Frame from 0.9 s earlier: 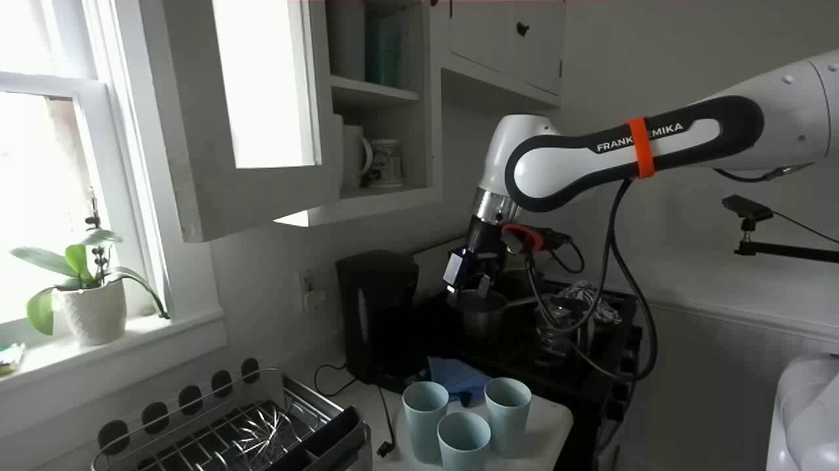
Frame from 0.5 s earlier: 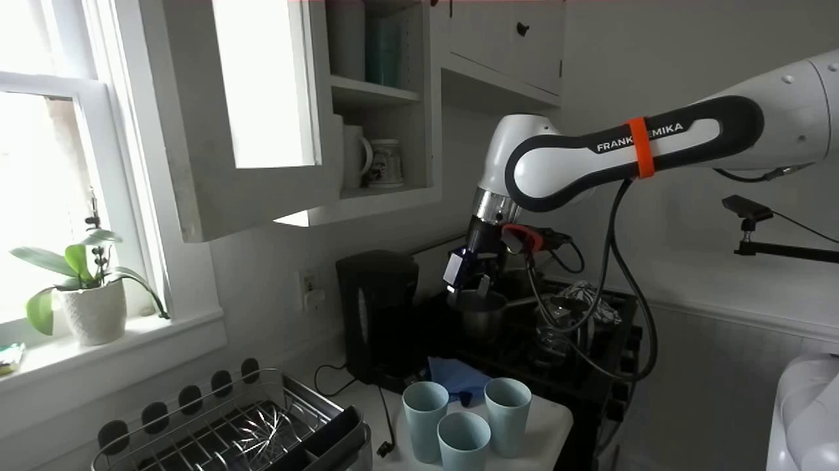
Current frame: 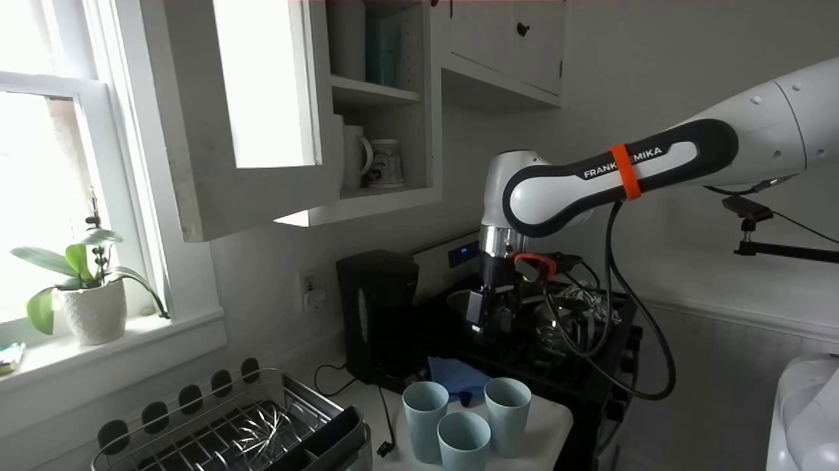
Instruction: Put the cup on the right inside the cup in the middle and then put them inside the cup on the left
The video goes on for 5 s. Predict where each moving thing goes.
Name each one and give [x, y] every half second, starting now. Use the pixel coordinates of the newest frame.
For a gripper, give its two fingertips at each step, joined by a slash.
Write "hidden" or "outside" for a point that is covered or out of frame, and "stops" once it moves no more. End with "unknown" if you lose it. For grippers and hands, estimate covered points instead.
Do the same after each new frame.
light blue cup: [507, 415] [507, 415] [507, 415] [507, 415] [509, 409] [496, 380] [484, 348] [468, 372] [463, 399] [466, 440] [465, 443]
gripper: [505, 331]/[480, 343] [527, 368]/[508, 386] [531, 383]/[513, 402] [531, 392]/[520, 403] [521, 386]/[520, 387] [506, 356]/[505, 357] [493, 317]/[492, 318] [473, 339]/[473, 339] [467, 361]/[466, 361] [462, 370]/[459, 375] [461, 359]/[453, 374]

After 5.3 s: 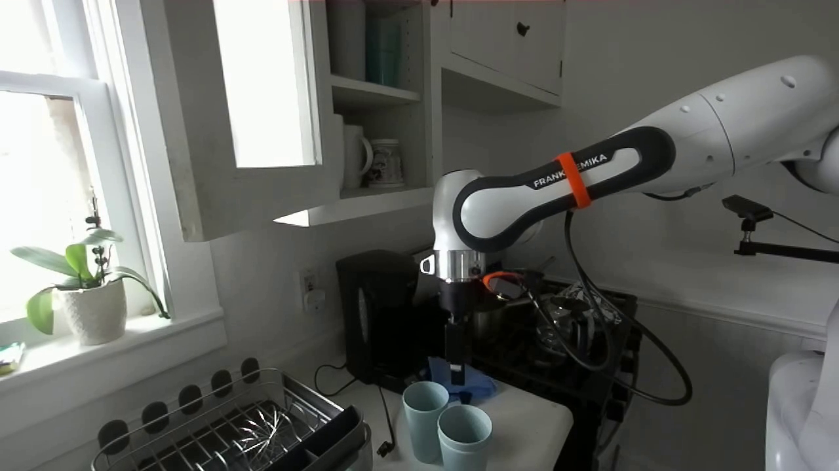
light blue cup: [464, 444] [464, 444] [464, 444] [465, 442] [471, 426] [482, 394] [476, 376] [453, 369] [431, 362] [425, 385] [426, 407]
light blue cup: [464, 449] [464, 449] [464, 449] [465, 447] [471, 431] [482, 401] [476, 384] [453, 377] [430, 370] [425, 392] [426, 413]
gripper: [466, 362]/[458, 382] [477, 389]/[471, 412] [477, 404]/[471, 425] [475, 411]/[472, 419] [473, 411]/[472, 413] [487, 380]/[487, 382] [484, 317]/[483, 318] [455, 307]/[454, 308] [437, 329]/[436, 330] [436, 331]/[432, 336] [440, 310]/[427, 323]

